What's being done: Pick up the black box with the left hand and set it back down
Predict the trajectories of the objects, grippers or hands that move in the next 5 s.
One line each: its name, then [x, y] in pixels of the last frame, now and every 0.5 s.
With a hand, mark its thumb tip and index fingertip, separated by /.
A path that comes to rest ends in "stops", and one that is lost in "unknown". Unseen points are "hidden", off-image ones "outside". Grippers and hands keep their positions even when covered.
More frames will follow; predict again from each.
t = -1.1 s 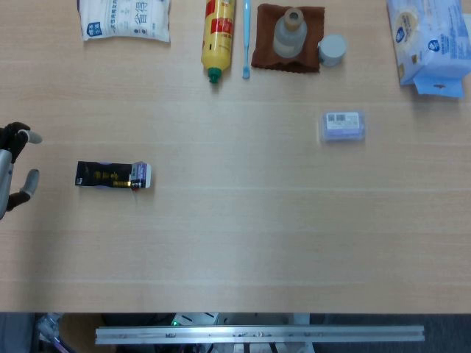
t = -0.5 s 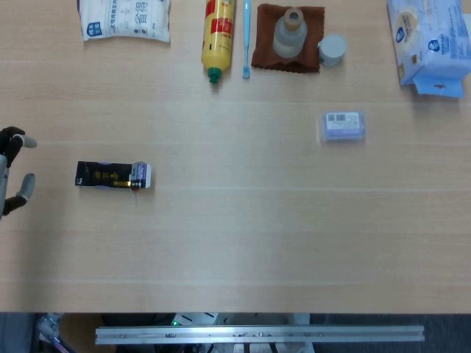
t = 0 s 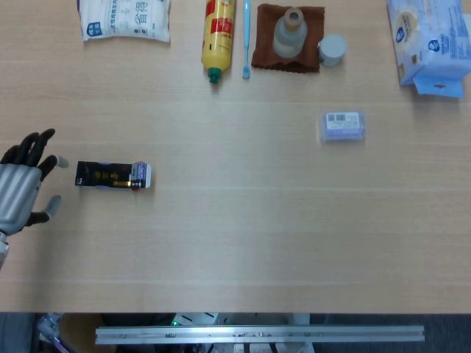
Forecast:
left robot hand: [57, 197]/[66, 165] [73, 202]/[84, 154] [81, 202]/[92, 146] [84, 201]/[96, 144] [86, 196]/[96, 144] [86, 194]/[93, 155] [91, 194]/[99, 156] [91, 191]/[99, 157] [91, 189]/[97, 160] stops

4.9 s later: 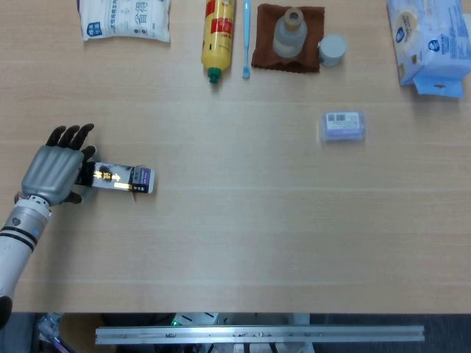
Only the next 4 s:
black cardboard box: [115, 176] [113, 173] [111, 156] [109, 138] [100, 150] [95, 171] [102, 177] stops
left robot hand: [91, 188]/[98, 160] [86, 181]/[99, 155] [86, 161]/[101, 138] [85, 143]/[99, 120] [73, 159]/[82, 132] [69, 185]/[74, 150] [70, 188]/[75, 138] [46, 180]/[46, 131] [18, 185]/[16, 143]

